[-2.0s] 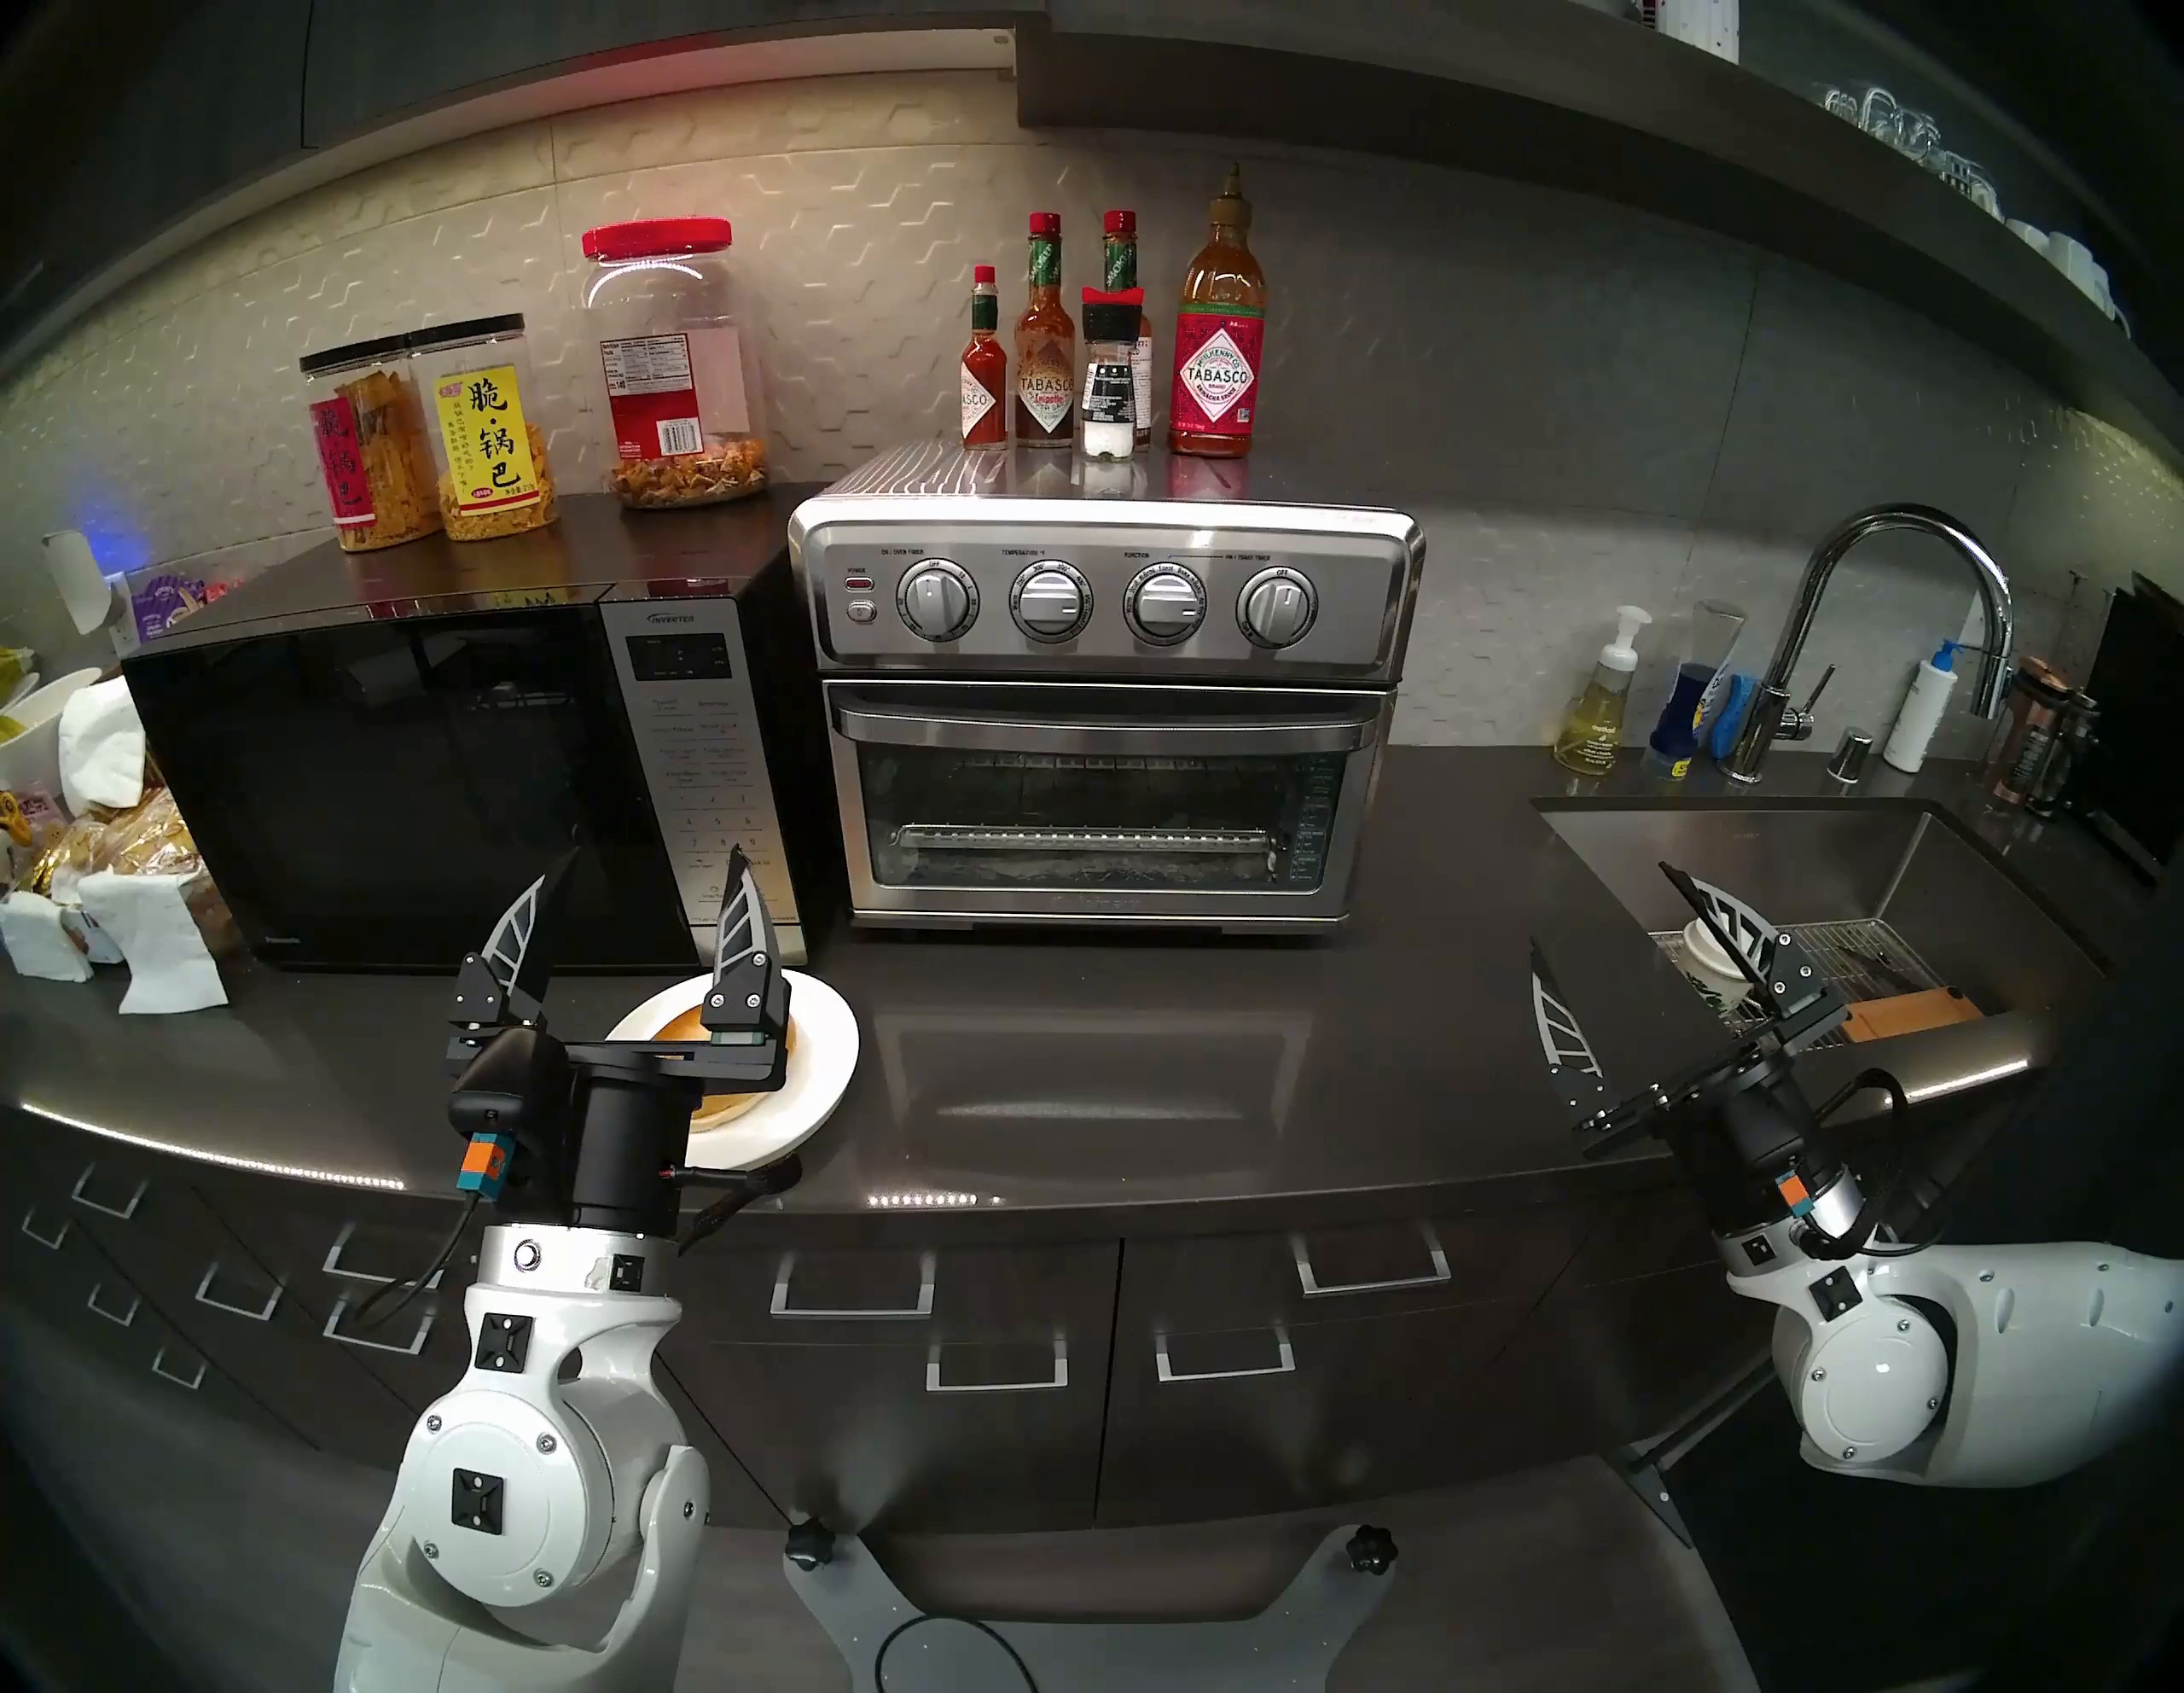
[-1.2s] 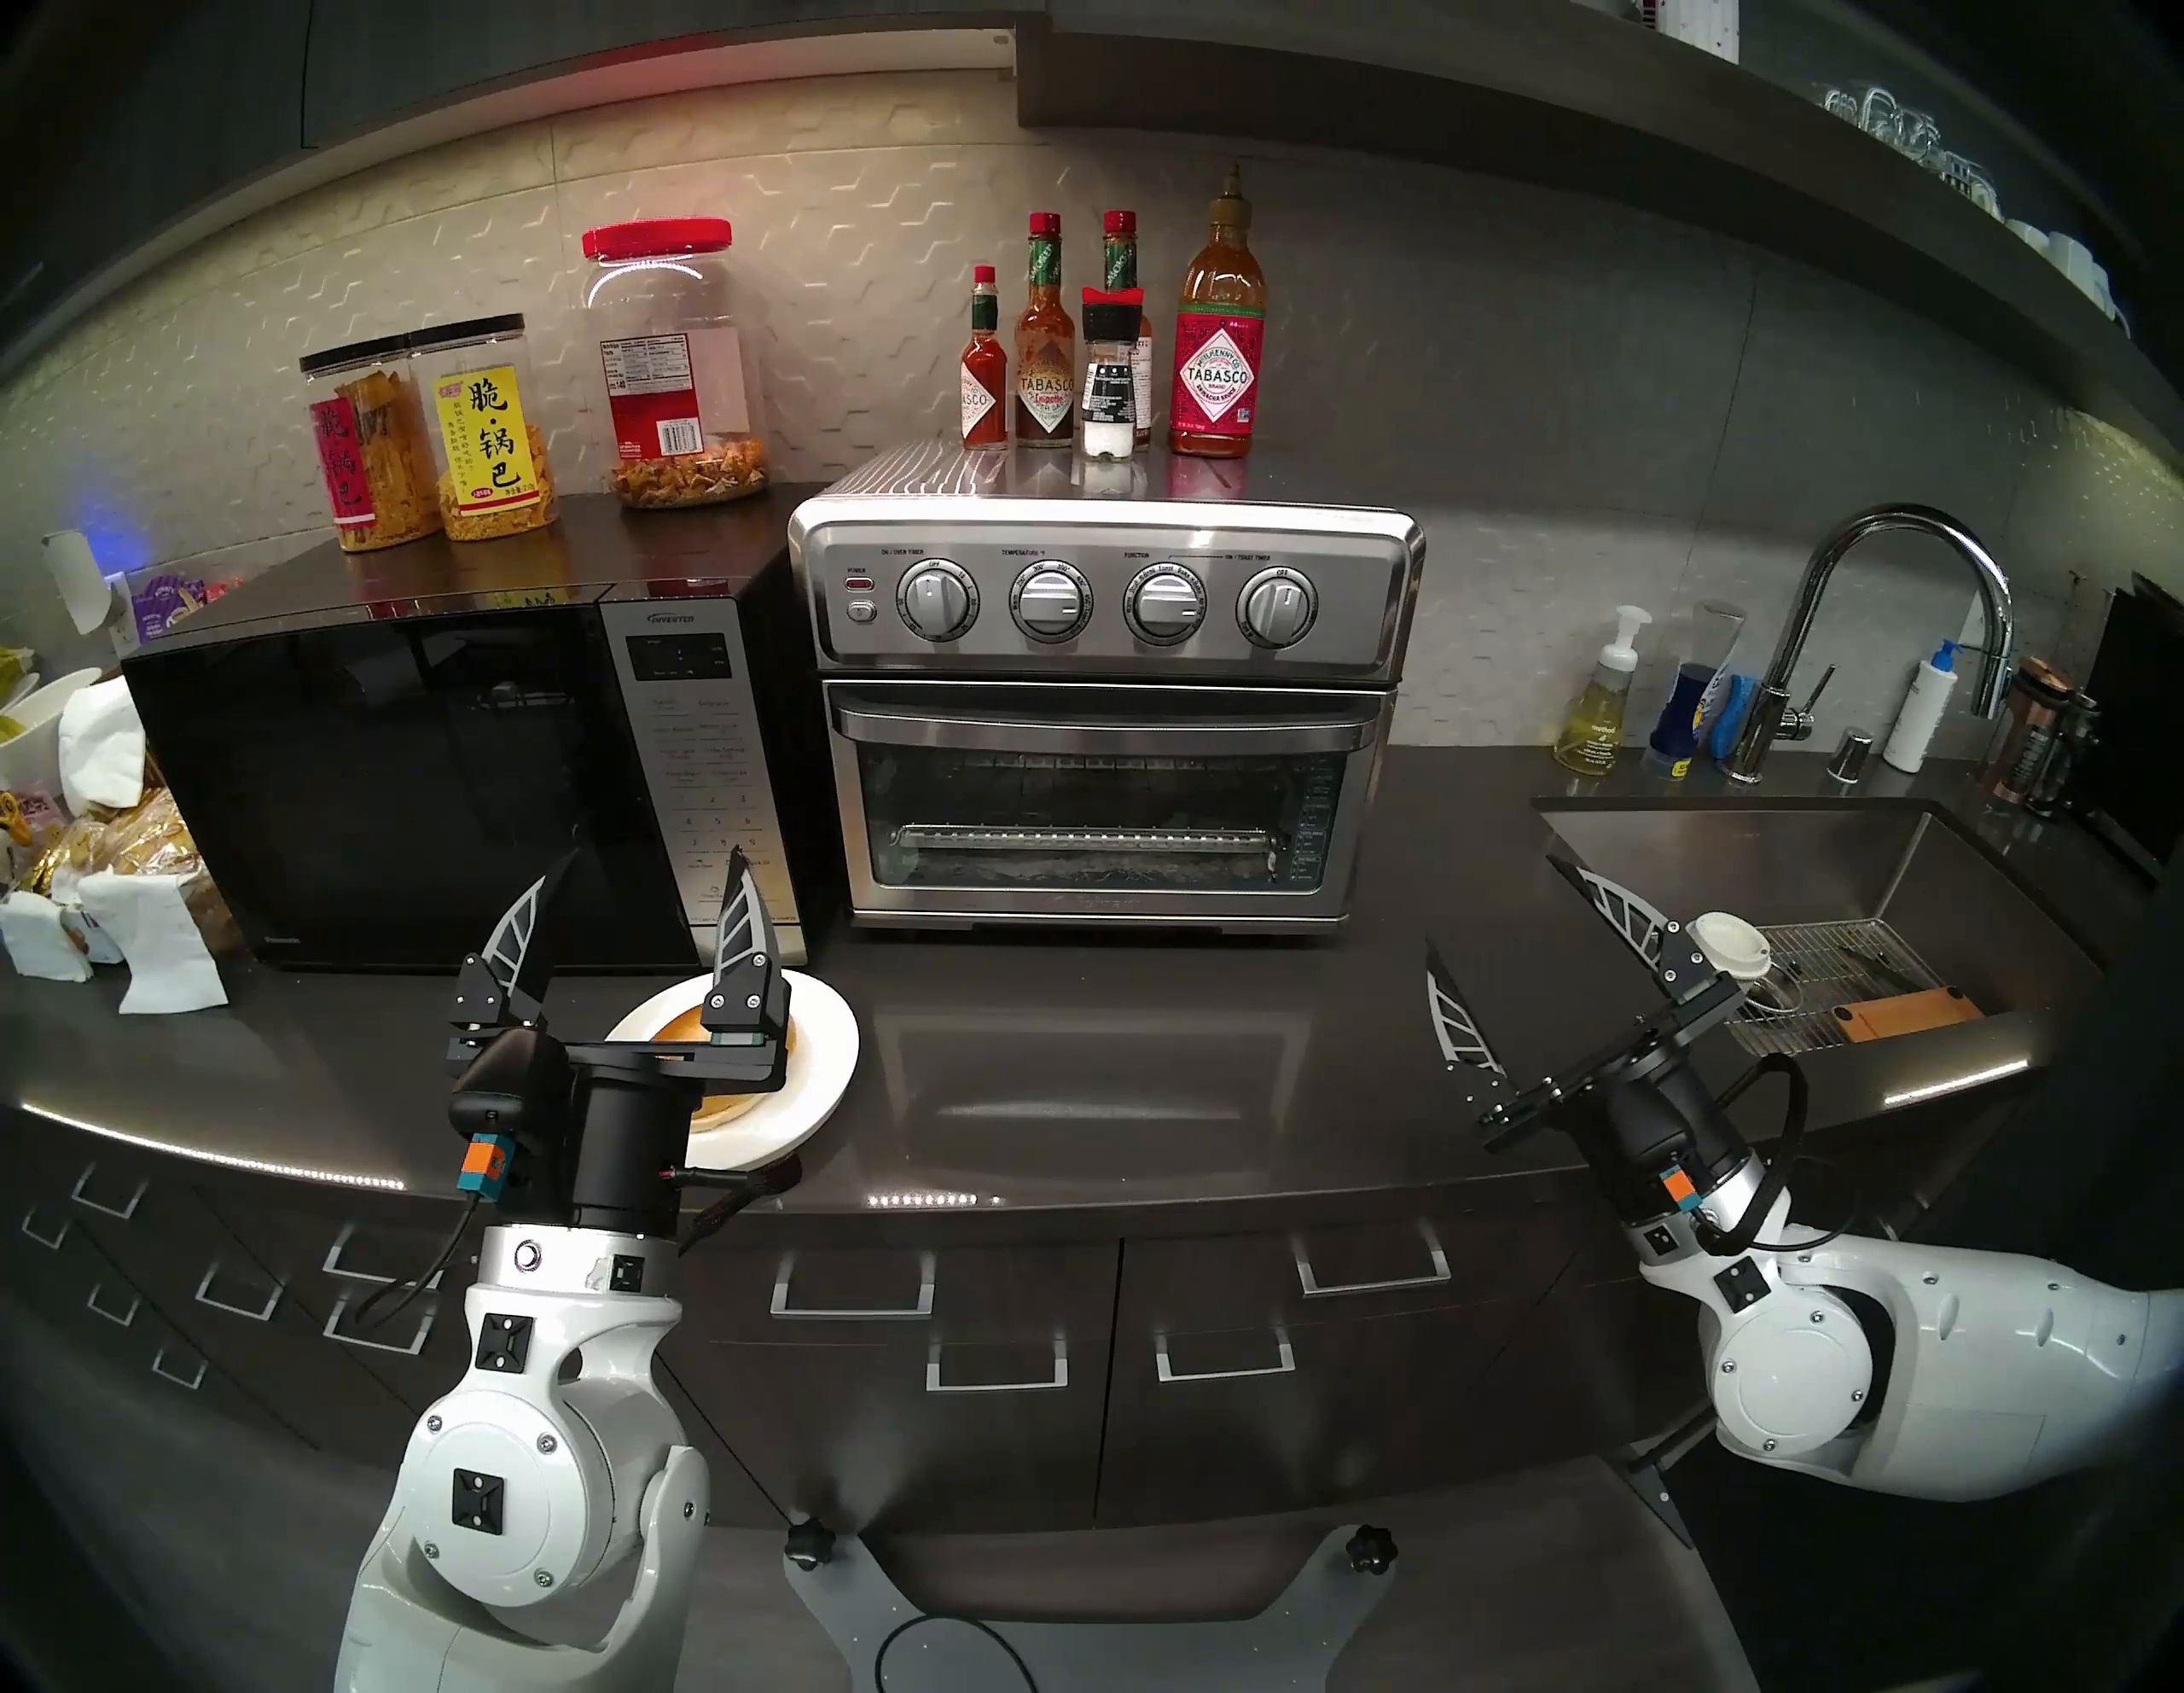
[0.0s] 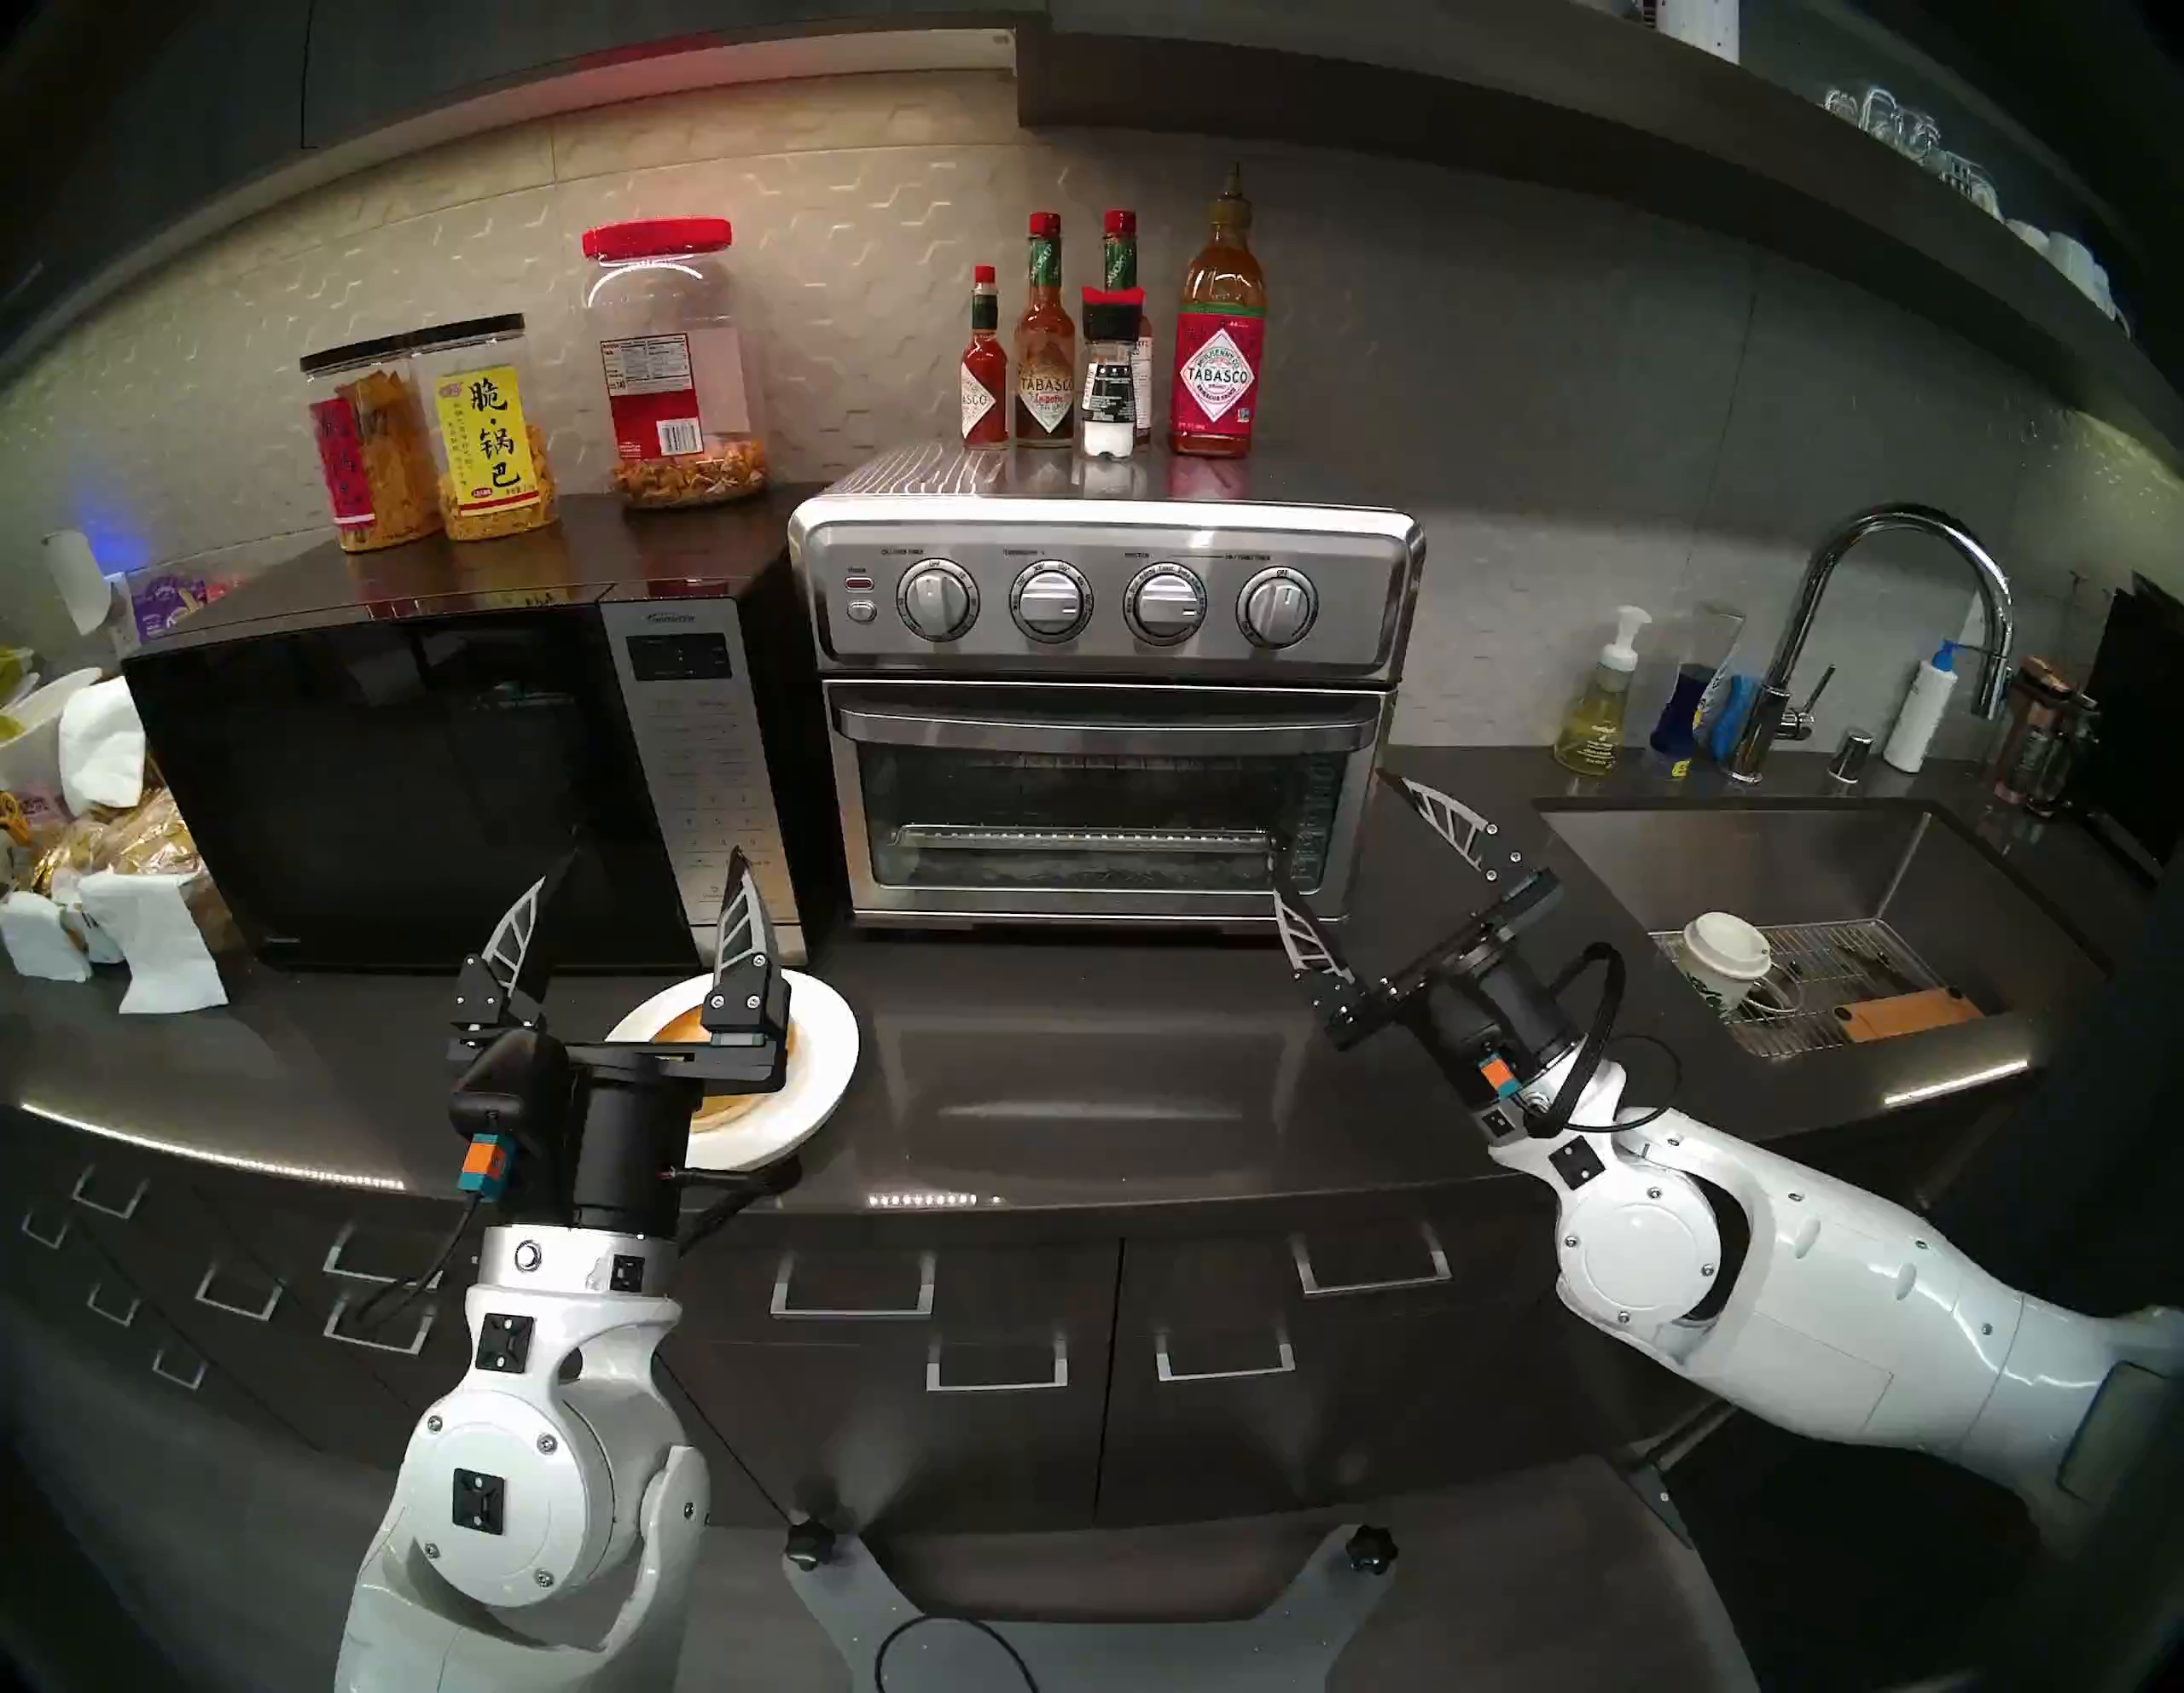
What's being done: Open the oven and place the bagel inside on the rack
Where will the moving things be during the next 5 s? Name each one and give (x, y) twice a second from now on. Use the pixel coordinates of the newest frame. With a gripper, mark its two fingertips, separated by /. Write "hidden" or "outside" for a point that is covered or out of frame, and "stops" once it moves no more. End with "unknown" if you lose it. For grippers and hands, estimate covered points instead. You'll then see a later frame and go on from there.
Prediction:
robot's right gripper: (1388, 781)/(1282, 866) (1347, 758)/(1246, 845) (1324, 710)/(1225, 798) (1302, 679)/(1223, 778) (1258, 690)/(1208, 793) (1174, 672)/(1139, 775) (1153, 677)/(1125, 777) (1144, 620)/(1119, 730) (1045, 710)/(1034, 826) (1131, 715)/(1113, 821) (1043, 724)/(1032, 834)

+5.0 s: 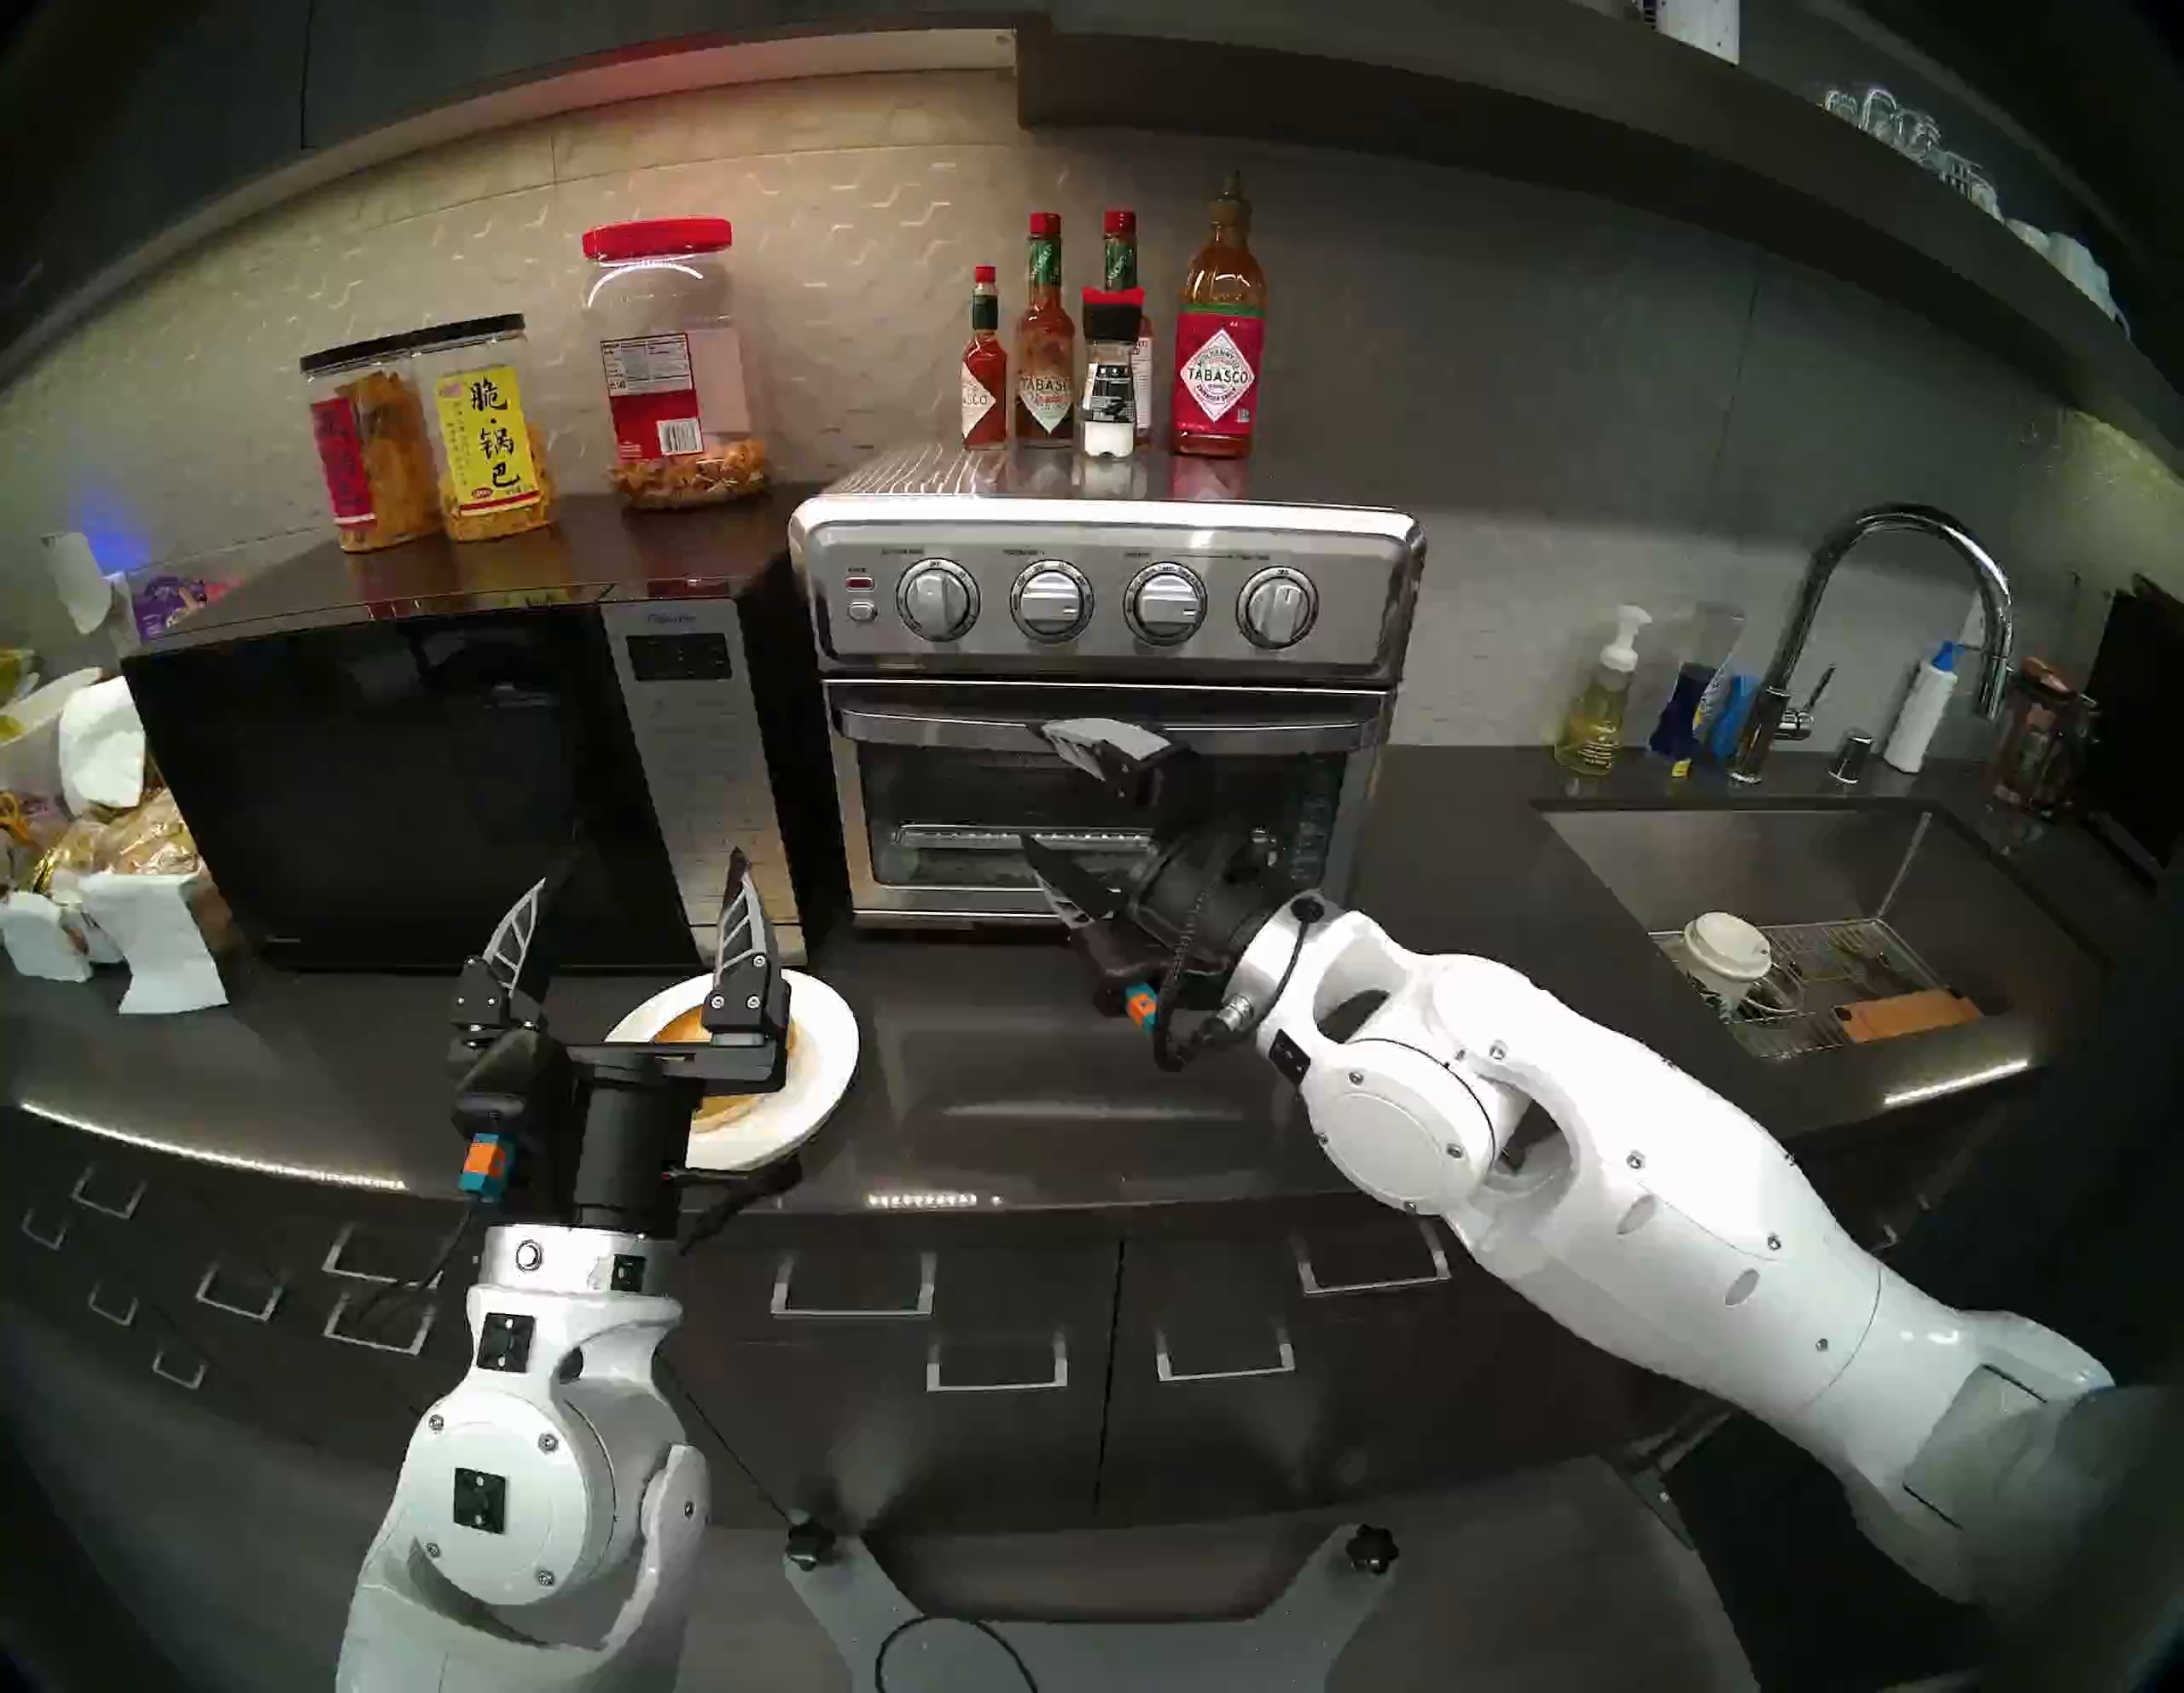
toaster oven door: (1106, 806) (1106, 806) (1106, 806) (1106, 806) (1106, 806) (1105, 807) (1103, 815) (1101, 823) (1099, 833) (1099, 850) (1099, 872)
robot's right gripper: (1043, 724)/(1032, 834) (1004, 636)/(996, 760) (1044, 644)/(1035, 766) (1079, 684)/(1069, 795) (1076, 694)/(1072, 723) (1075, 702)/(1071, 727) (1075, 733)/(1071, 757) (1076, 774)/(1072, 797) (1074, 794)/(1070, 816) (1072, 850)/(1069, 871) (1067, 891)/(1062, 911)

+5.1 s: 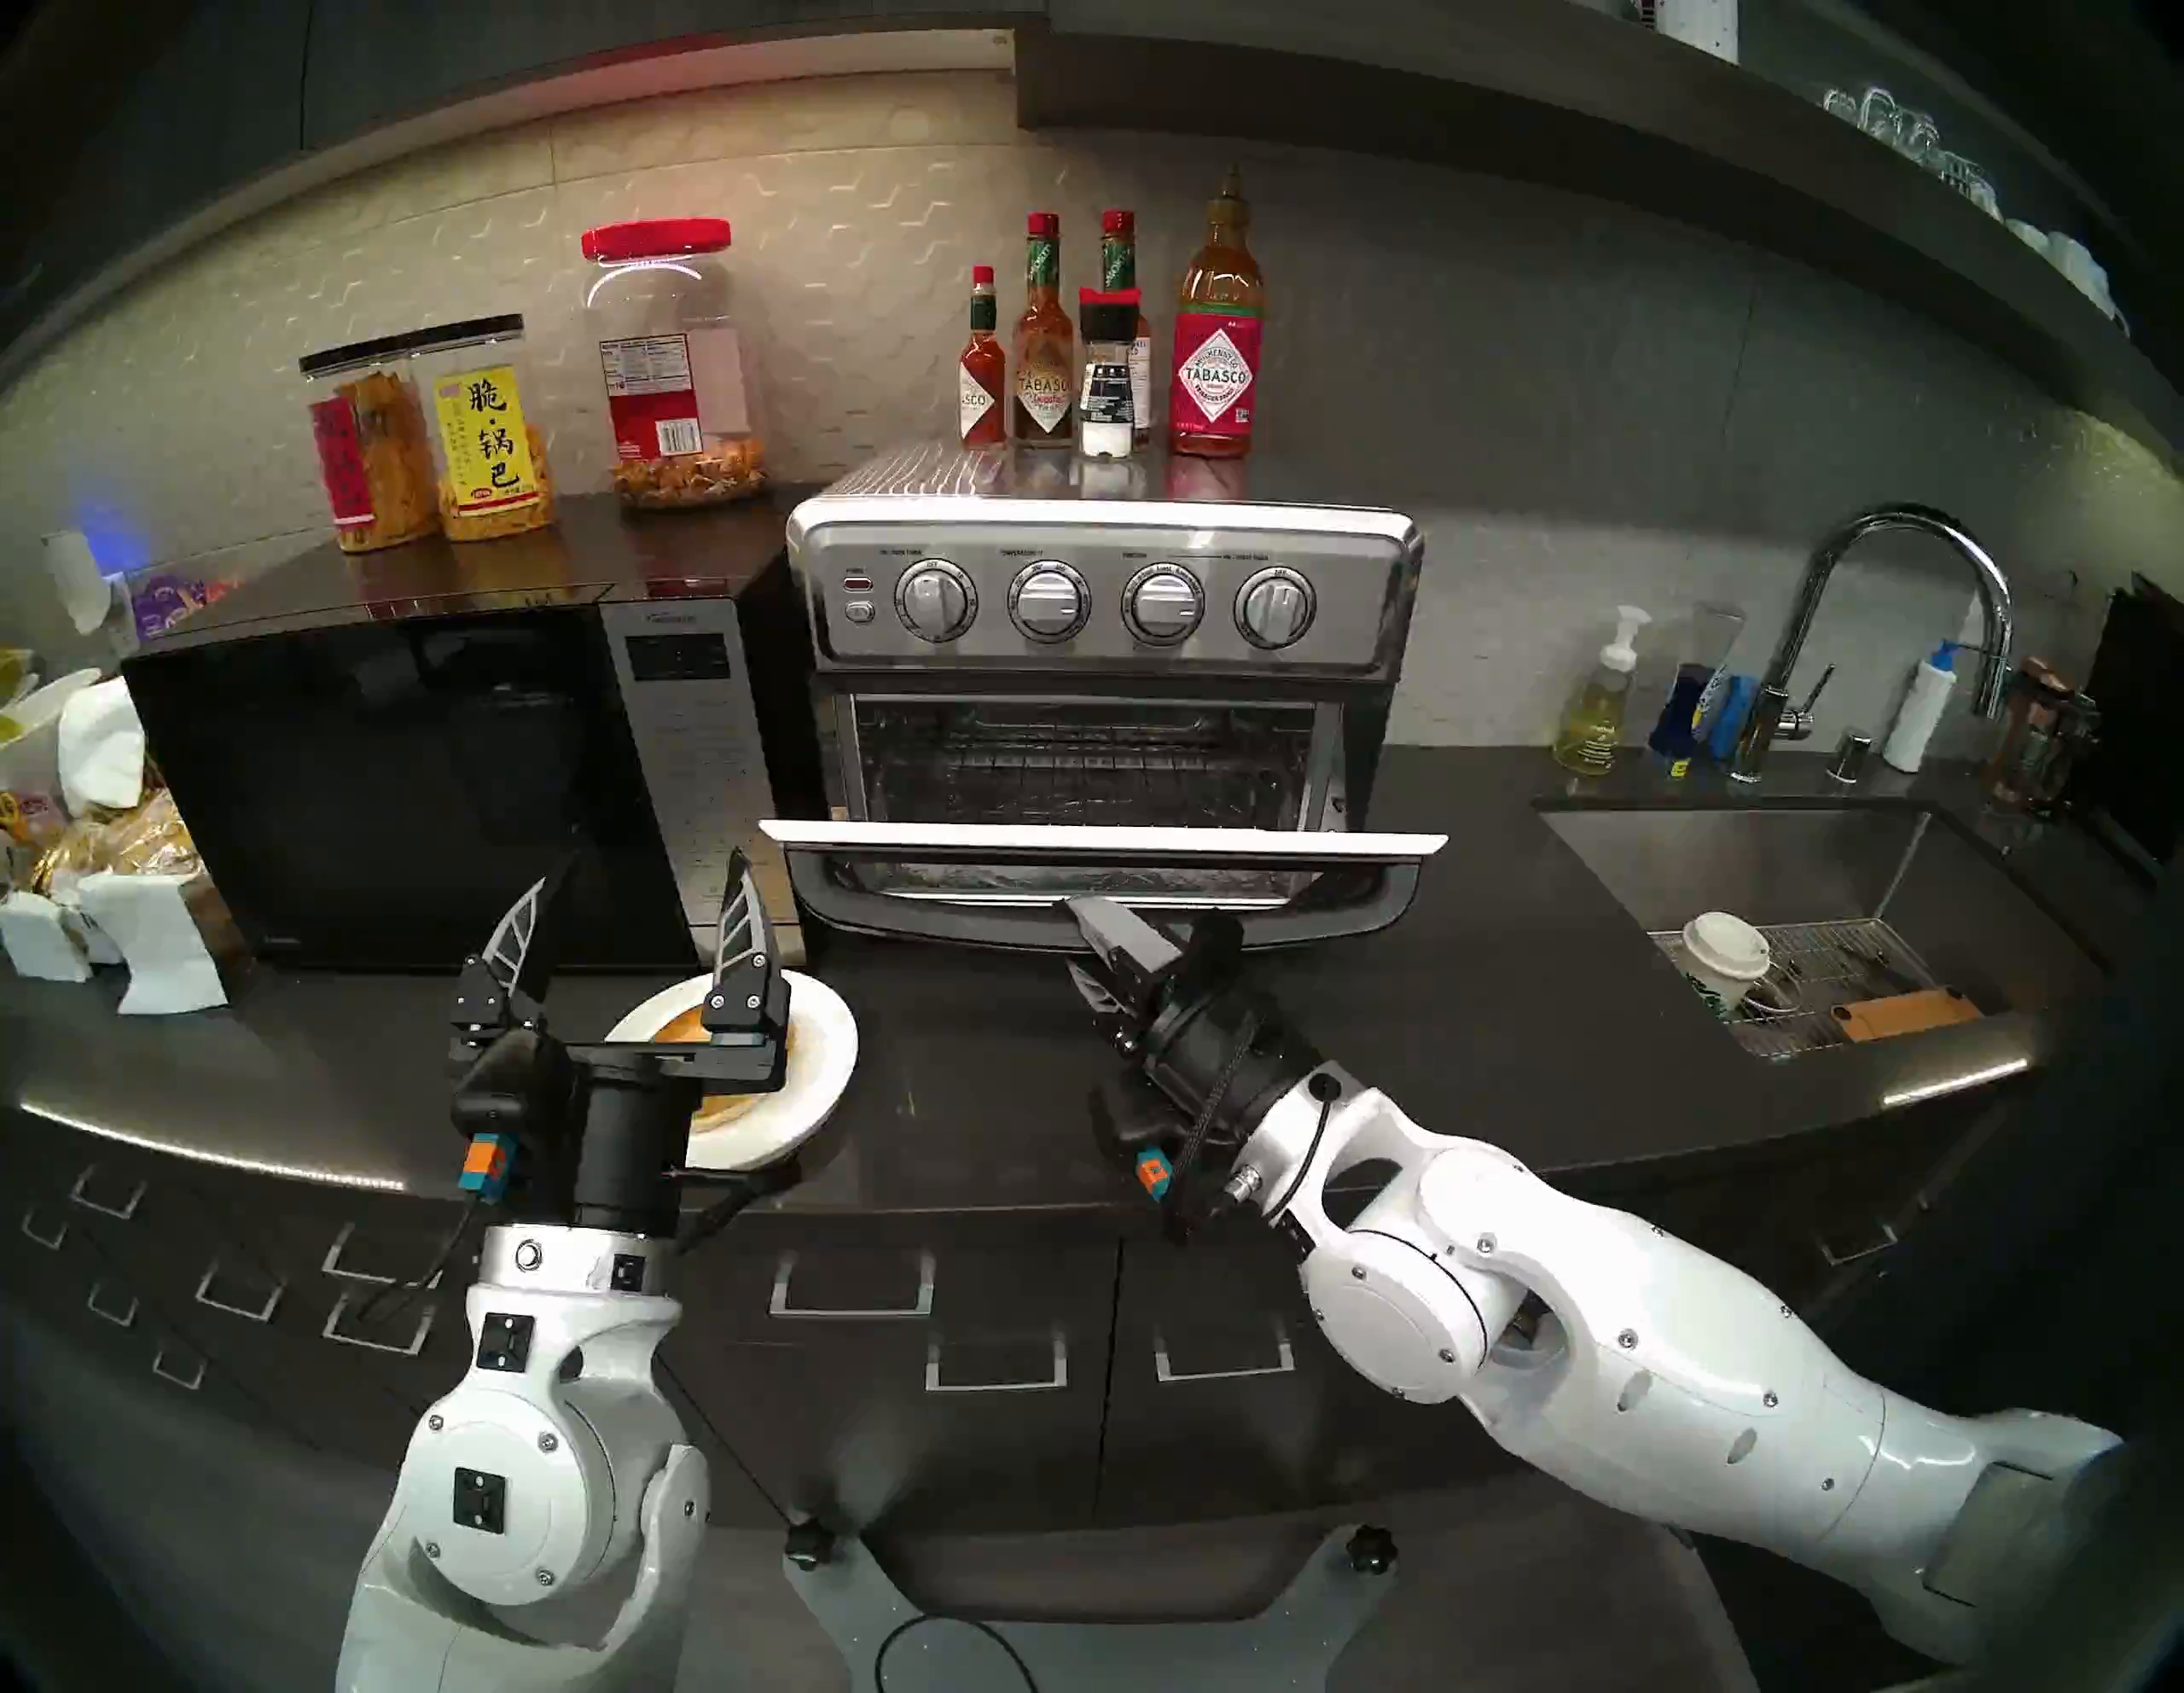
toaster oven door: (1099, 877) (1102, 939) (1106, 959) (1106, 958) (1106, 956) (1105, 963) (1104, 976) (1103, 988) stops
robot's right gripper: (1065, 901)/(1061, 920) (1061, 984)/(1058, 1003) (1063, 1033)/(1062, 1051) (1069, 1047)/(1067, 1063) (1062, 1088)/(1061, 1100) (1061, 1151)/(1041, 1245) (1159, 1138)/(1110, 1225) (1289, 1049)/(1201, 1130) (1411, 897)/(1276, 978) (1576, 810)/(1435, 882) (1645, 815)/(1491, 888)

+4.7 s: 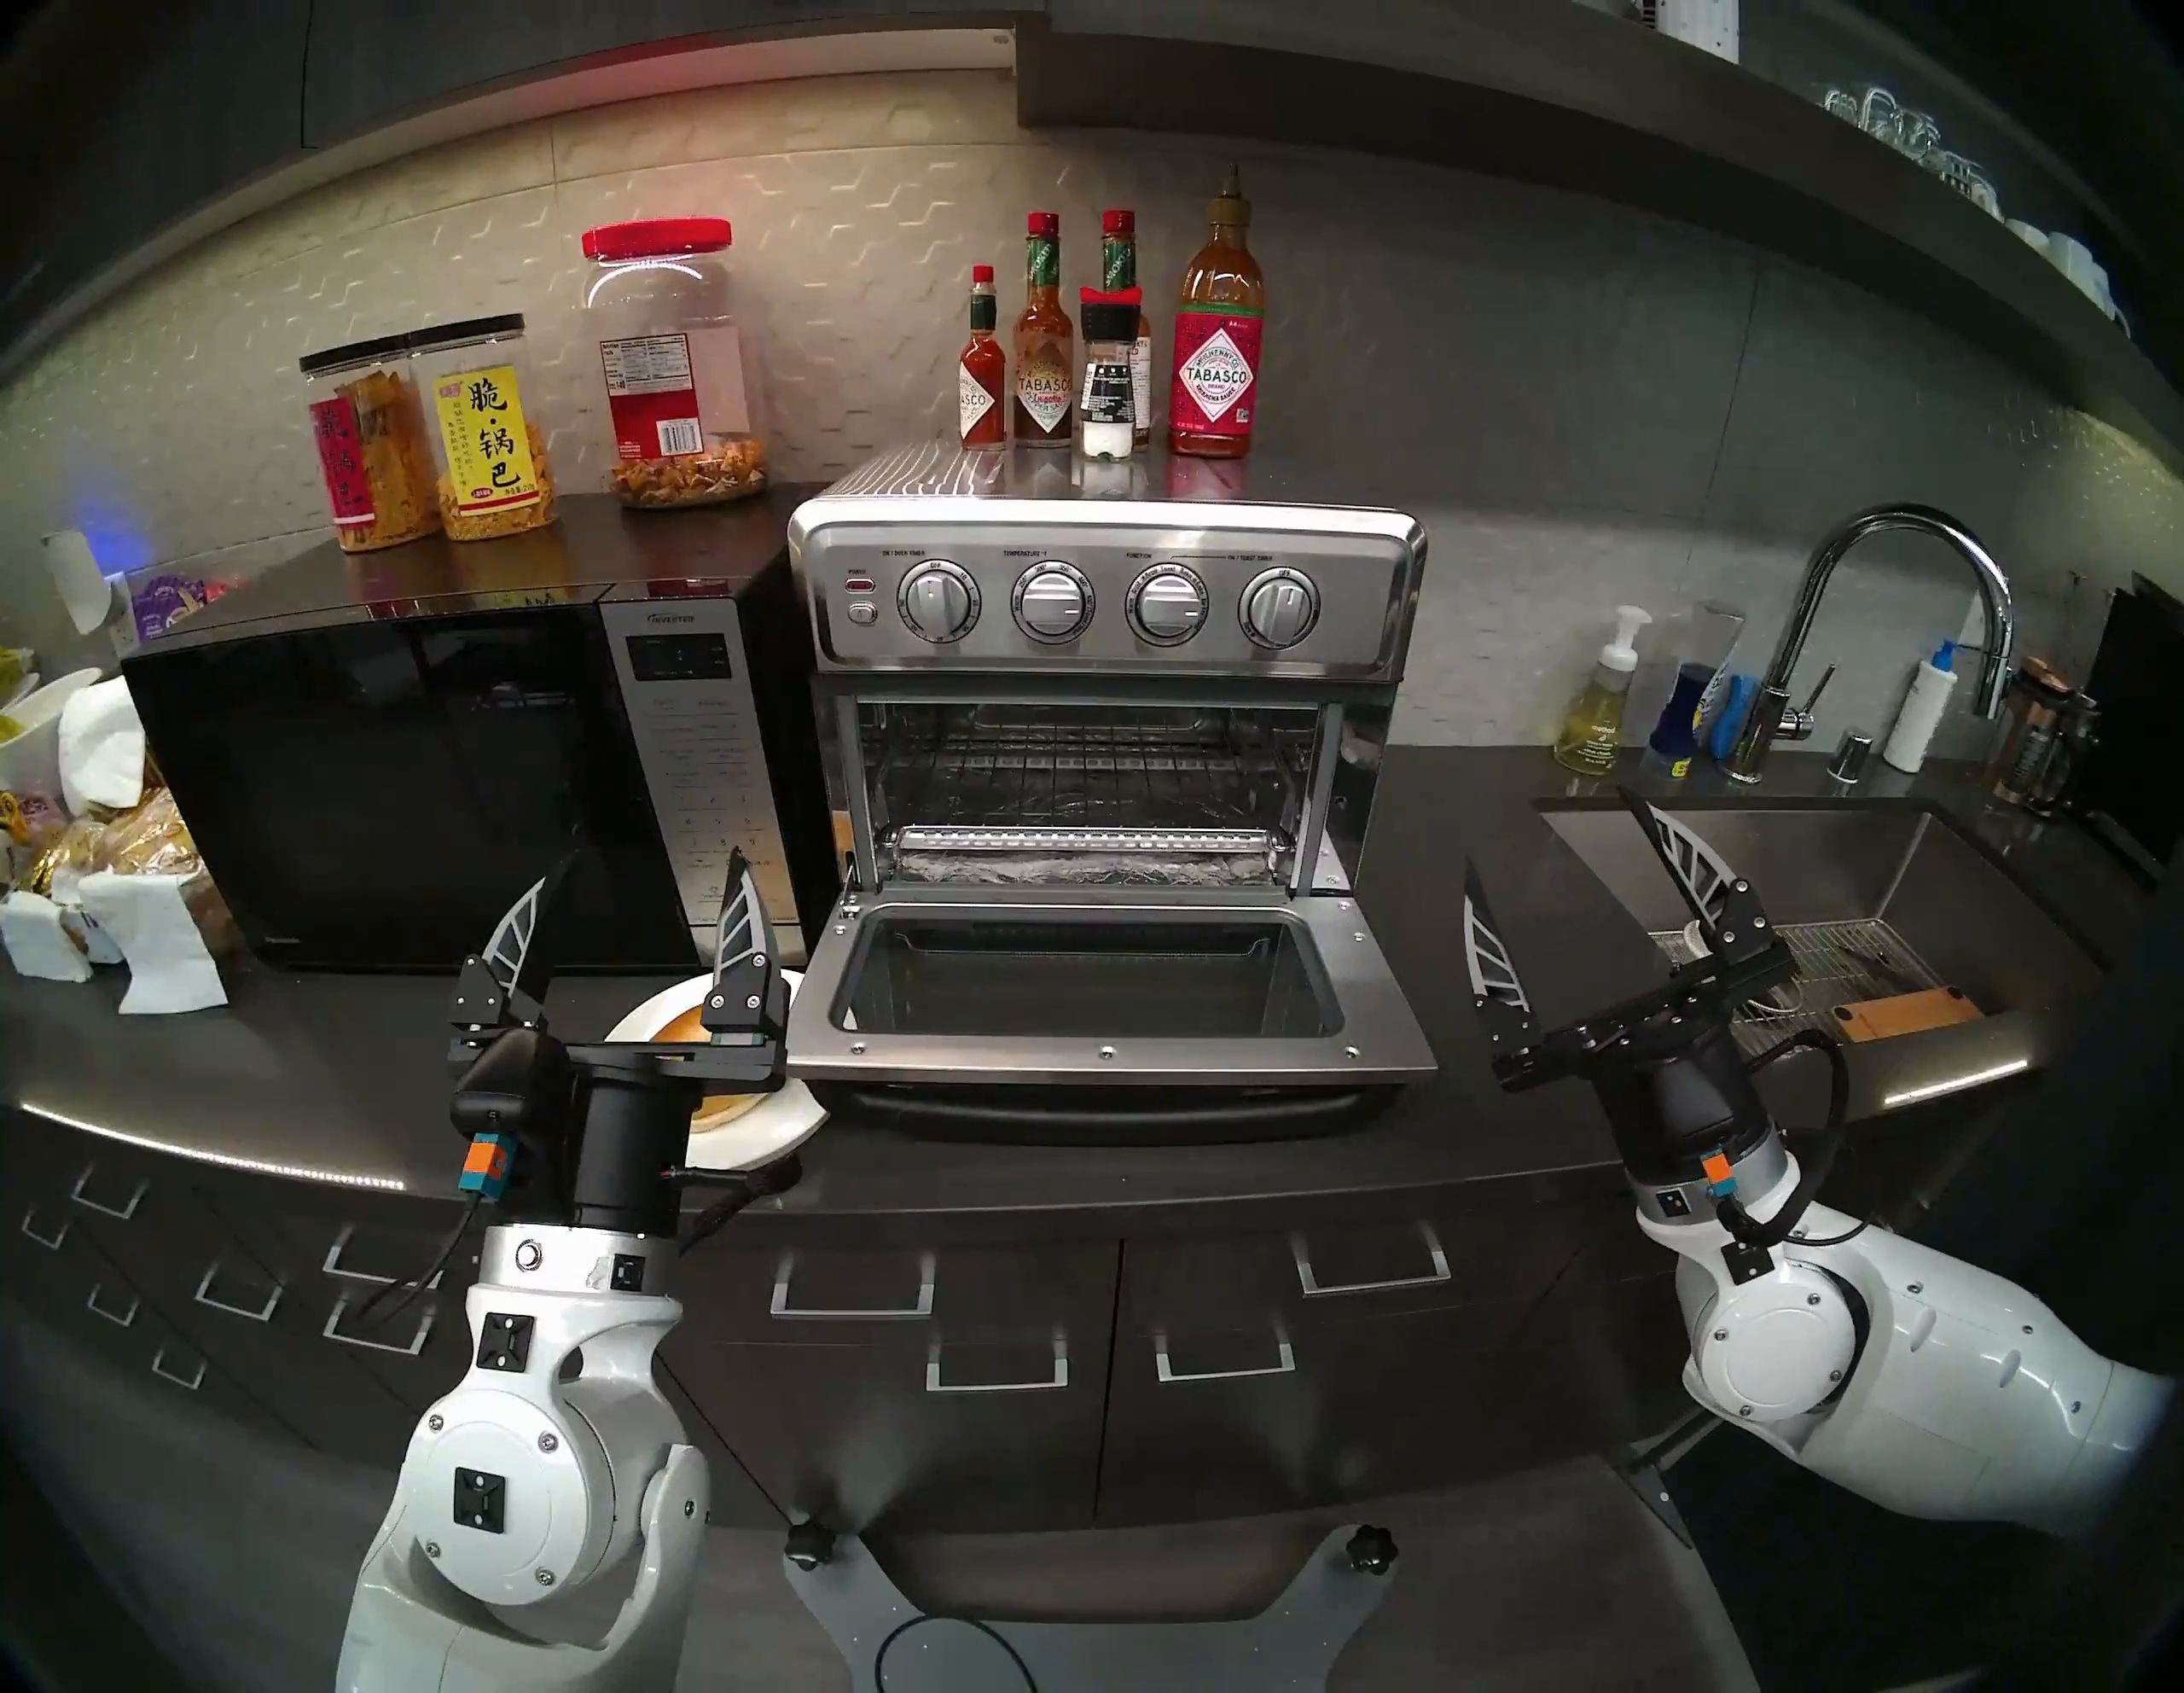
robot's left gripper: (577, 857)/(733, 852) (577, 857)/(733, 852) (577, 857)/(733, 852) (577, 857)/(733, 852) (555, 882)/(708, 877) (513, 966)/(666, 970) (460, 1031)/(613, 1037) (463, 1050)/(609, 1060) (443, 1068)/(585, 1097) (427, 1132)/(563, 1155) (409, 1098)/(544, 1140)
robot's right gripper: (1623, 799)/(1474, 869) (1650, 824)/(1495, 899) stops

